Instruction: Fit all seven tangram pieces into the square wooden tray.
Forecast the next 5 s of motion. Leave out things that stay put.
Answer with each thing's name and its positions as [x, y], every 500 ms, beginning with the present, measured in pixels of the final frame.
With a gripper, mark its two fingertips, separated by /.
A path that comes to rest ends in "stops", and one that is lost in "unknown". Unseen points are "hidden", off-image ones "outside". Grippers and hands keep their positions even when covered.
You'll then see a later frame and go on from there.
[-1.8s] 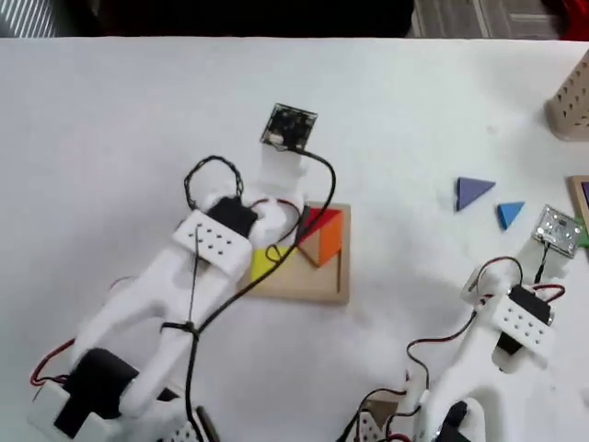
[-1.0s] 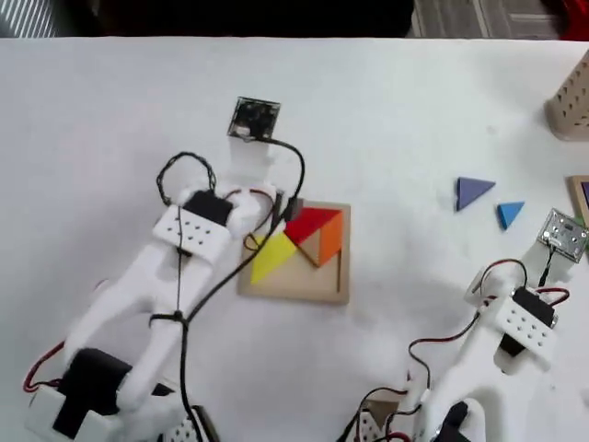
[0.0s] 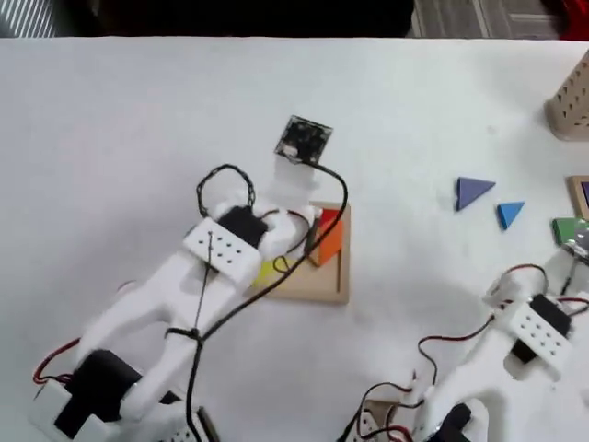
green square piece: [571, 232] hidden hidden hidden [571, 232] hidden hidden hidden [528, 216] hidden hidden
left gripper: [311, 234]/[301, 230] [310, 225]/[299, 222] [309, 216]/[298, 213] [307, 207]/[296, 204] [307, 207]/[296, 204] [307, 207]/[296, 204] [307, 207]/[296, 204] [307, 207]/[296, 204] [307, 207]/[296, 204] [272, 223]/[260, 221] [237, 239]/[225, 238]
right gripper: [509, 291]/[523, 298] [524, 269]/[542, 279] [540, 246]/[562, 260] [555, 224]/[582, 241] [552, 221]/[581, 239] [556, 220]/[581, 240] [550, 218]/[573, 237] [535, 213]/[558, 231] [521, 209]/[543, 225] [457, 216]/[481, 226] [393, 224]/[420, 227]

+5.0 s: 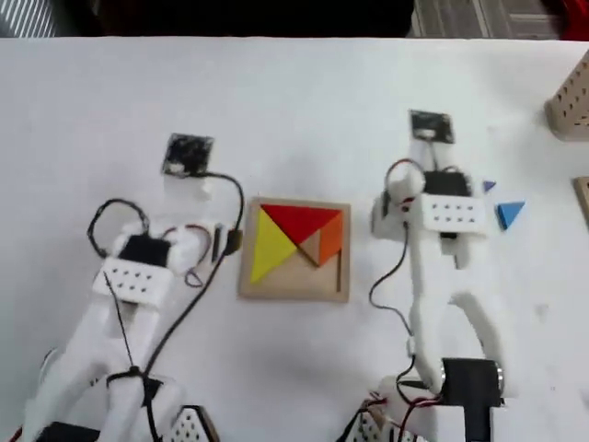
left gripper: [237, 239]/[225, 238] [222, 239]/[210, 239] stops
right gripper: [393, 224]/[420, 227] [311, 256]/[335, 245] [295, 275]/[317, 260] [294, 277]/[315, 260] [290, 277]/[311, 260] [286, 276]/[309, 259] [287, 278]/[309, 262] [290, 283]/[311, 265] [354, 255]/[378, 249] [460, 227]/[485, 233] [488, 210]/[512, 222]

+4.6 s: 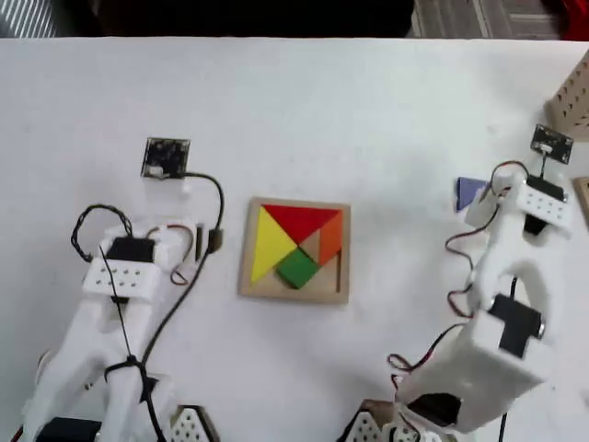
small blue triangle piece: hidden [509, 213] [507, 212] [501, 215] [483, 219] [467, 237] [467, 237] [467, 238] hidden hidden hidden
left gripper: [218, 239]/[206, 238] [218, 239]/[206, 238] [218, 239]/[206, 238] [218, 239]/[206, 238] [218, 239]/[206, 238] [219, 239]/[207, 238] [282, 262]/[270, 258] [304, 258]/[293, 254] [266, 228]/[255, 227] [246, 221]/[235, 221] [248, 232]/[238, 232]
right gripper: [481, 221]/[506, 230] [490, 207]/[514, 220] [491, 204]/[515, 218] [492, 205]/[510, 218] [472, 210]/[491, 219] [458, 225]/[478, 229] [473, 244]/[491, 249] [466, 252]/[483, 253] [462, 241]/[480, 241] [459, 242]/[477, 243] [457, 258]/[474, 259]

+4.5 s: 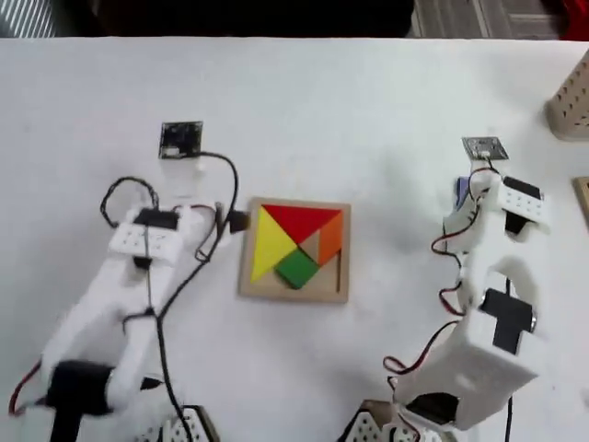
green square piece: [297, 268] [301, 269] [304, 269] [321, 270] [347, 271] [357, 272] stops
small blue triangle piece: hidden hidden [455, 241] [455, 241] [455, 241] [455, 241] hidden [455, 240] [452, 241] [443, 247] hidden
square wooden tray: [295, 250] [299, 250] [303, 251] [320, 252] [345, 253] [355, 253] stops
large red triangle piece: [301, 221] [304, 221] [308, 222] [323, 222] [347, 223] [356, 224] stops
large yellow triangle piece: [271, 246] [274, 246] [278, 247] [294, 247] [319, 248] [329, 249] stops
orange parallelogram piece: [330, 238] [334, 238] [337, 239] [354, 239] [378, 239] [388, 239] stops
left gripper: [246, 221]/[235, 221] [248, 232]/[238, 232] [251, 243]/[242, 242] [268, 247]/[258, 245] [293, 245]/[284, 242] [268, 232]/[258, 229] [259, 228]/[249, 225] [259, 227]/[249, 223] [259, 226]/[248, 222] [259, 226]/[248, 222] [249, 220]/[239, 217]
right gripper: [459, 242]/[477, 243] [457, 258]/[474, 259] [454, 273]/[471, 275] [455, 282]/[472, 285] [458, 287]/[475, 291] [455, 267]/[475, 272] [444, 244]/[470, 250] [442, 237]/[468, 244] [442, 234]/[462, 240] [434, 240]/[454, 245] [373, 250]/[392, 249]

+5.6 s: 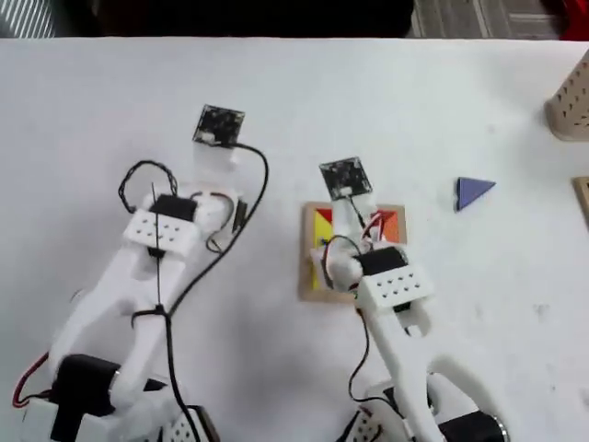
left gripper: [242, 215]/[231, 213] [263, 229]/[253, 226] [308, 267]/[301, 260] [325, 278]/[320, 267] [315, 270]/[314, 251] [303, 259]/[300, 239] [305, 249]/[298, 232] [310, 259]/[303, 242] [315, 257]/[308, 244] [306, 247]/[298, 239] [317, 241]/[307, 234]
right gripper: [320, 255]/[342, 249] [355, 264]/[378, 262] [423, 280]/[446, 283] [426, 283]/[449, 285] [426, 283]/[449, 285] [426, 283]/[449, 285] [426, 283]/[449, 285] [426, 283]/[449, 285] [426, 283]/[449, 285] [432, 284]/[455, 287] [432, 284]/[455, 287]

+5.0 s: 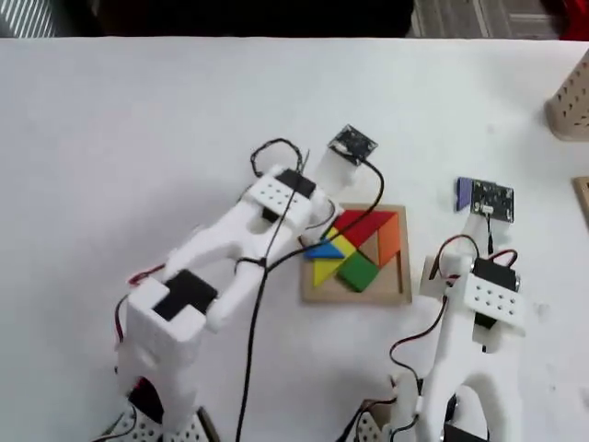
small blue triangle piece: [324, 250] [325, 251] [332, 258] [337, 262] hidden hidden [339, 286] hidden hidden [342, 288] hidden
left gripper: [317, 241]/[307, 234] [319, 243]/[310, 236] [327, 257]/[318, 250] [333, 268]/[324, 262] [338, 275]/[329, 269] [343, 282]/[334, 276] [335, 282]/[326, 277] [332, 285]/[323, 280] [338, 290]/[329, 285] [343, 292]/[334, 287] [344, 292]/[335, 287]
right gripper: [432, 284]/[455, 287] [432, 284]/[455, 287] [436, 285]/[459, 289] [438, 286]/[461, 290] [439, 286]/[462, 291] [440, 286]/[463, 291] [440, 286]/[463, 291] [440, 286]/[463, 291] [445, 286]/[468, 292] [454, 286]/[476, 293] [462, 280]/[484, 288]

